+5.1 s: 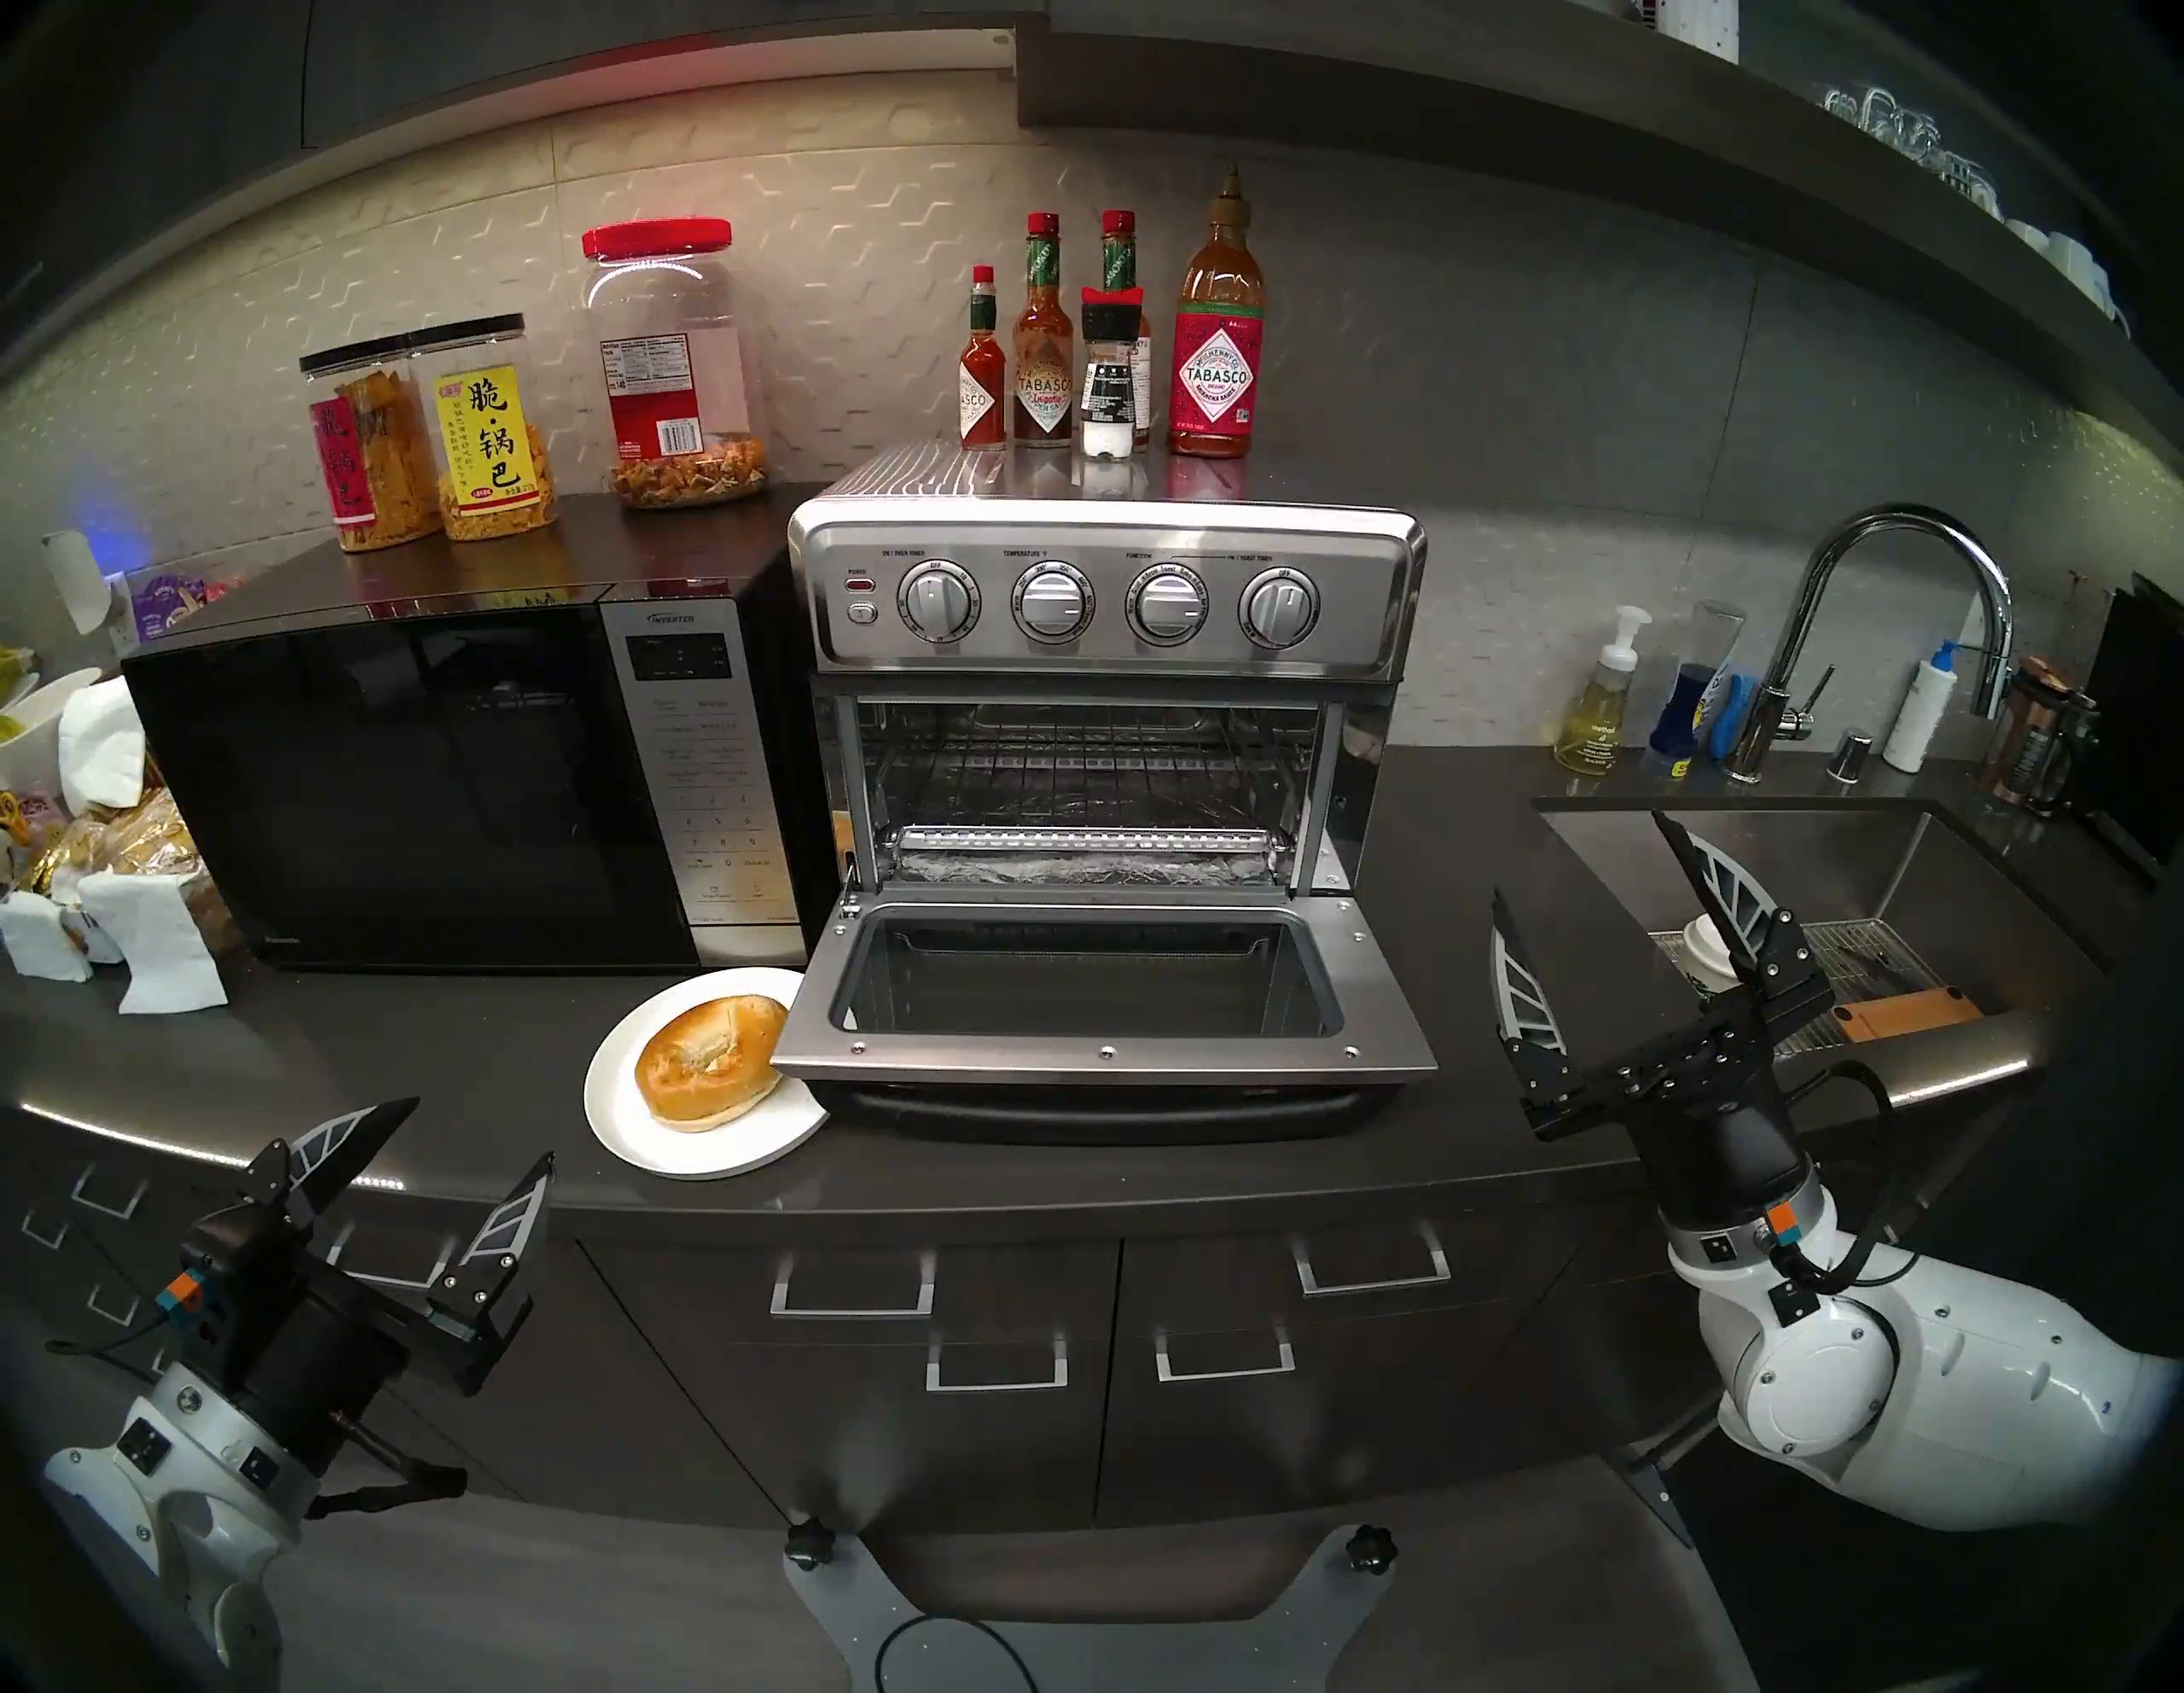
robot's left gripper: (411, 1101)/(545, 1150) (417, 1170)/(535, 1252) (424, 1155)/(528, 1245) (453, 1114)/(542, 1218) (476, 1111)/(568, 1208) (504, 1101)/(601, 1176) (499, 1079)/(589, 1164) (562, 1060)/(642, 1152) (587, 1048)/(662, 1145) (591, 1051)/(657, 1152) (595, 1028)/(659, 1126)

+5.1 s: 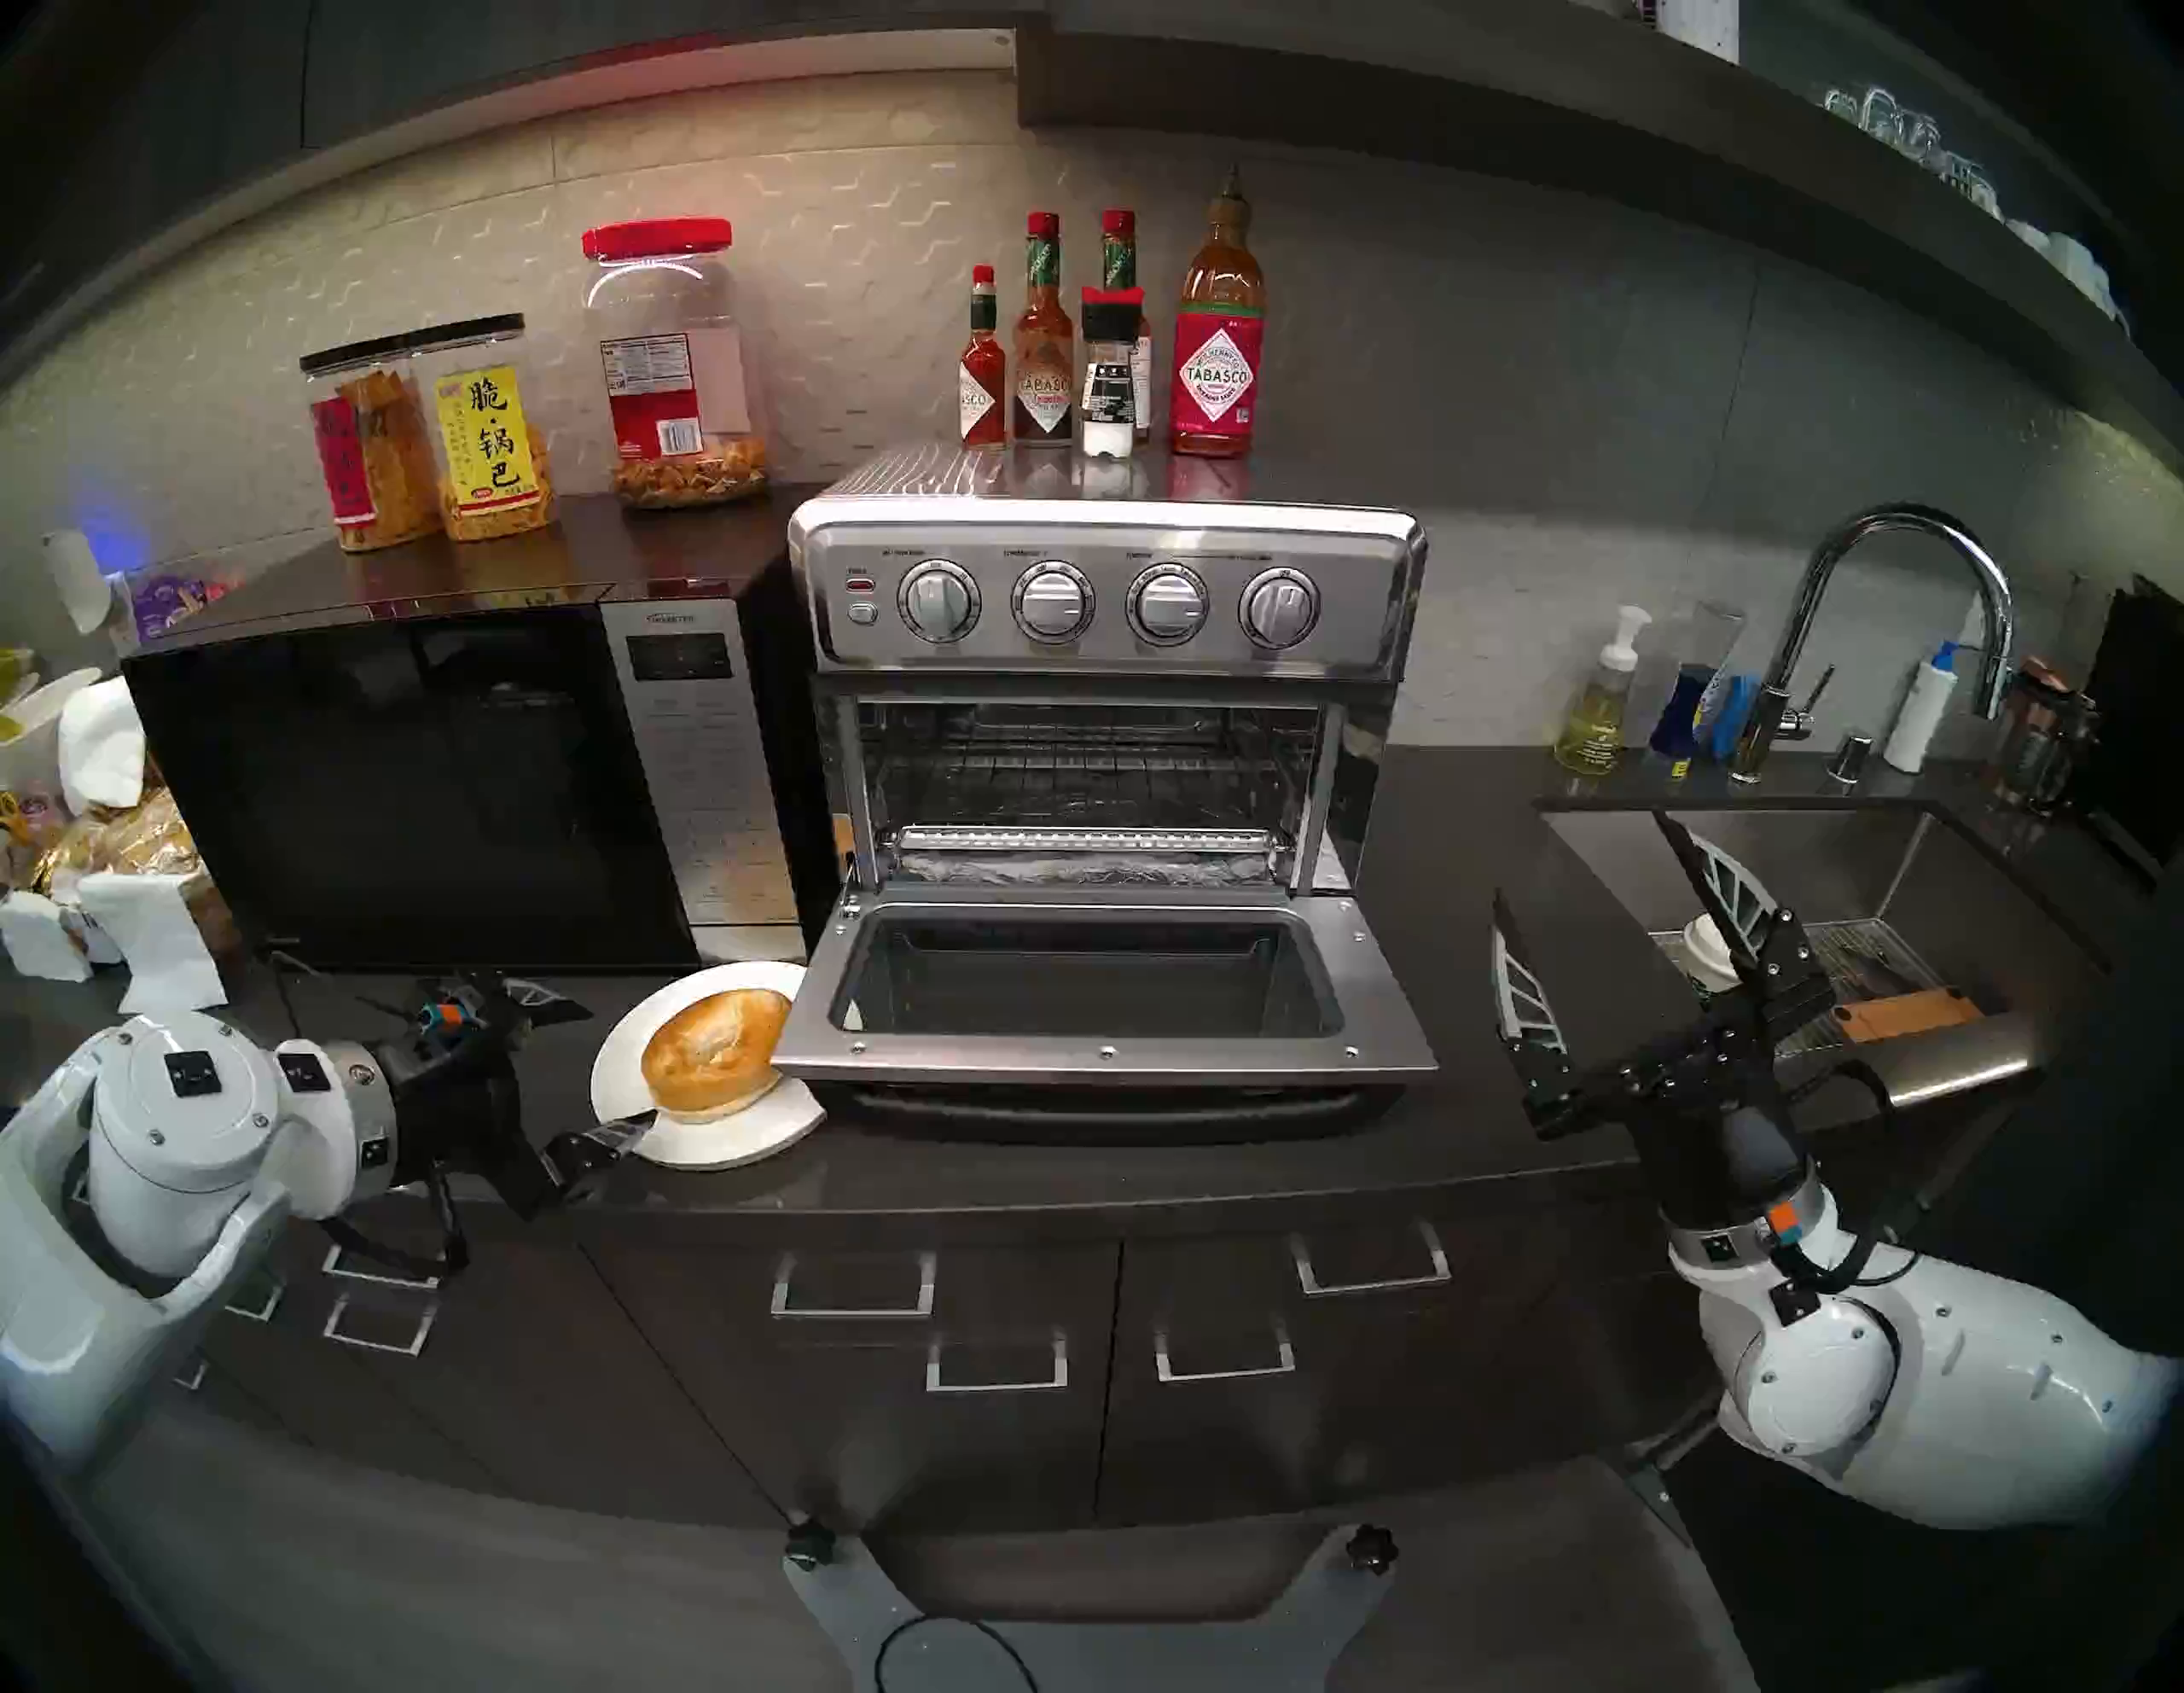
robot's left gripper: (590, 1016)/(655, 1111) (599, 994)/(661, 1093) (643, 994)/(701, 1096) (652, 988)/(711, 1087) (678, 995)/(735, 1092) (683, 1005)/(740, 1098) (686, 1003)/(743, 1092) (707, 1012)/(763, 1102) (722, 1043)/(751, 1091) (714, 1051)/(728, 1075) (692, 1028)/(748, 1119)

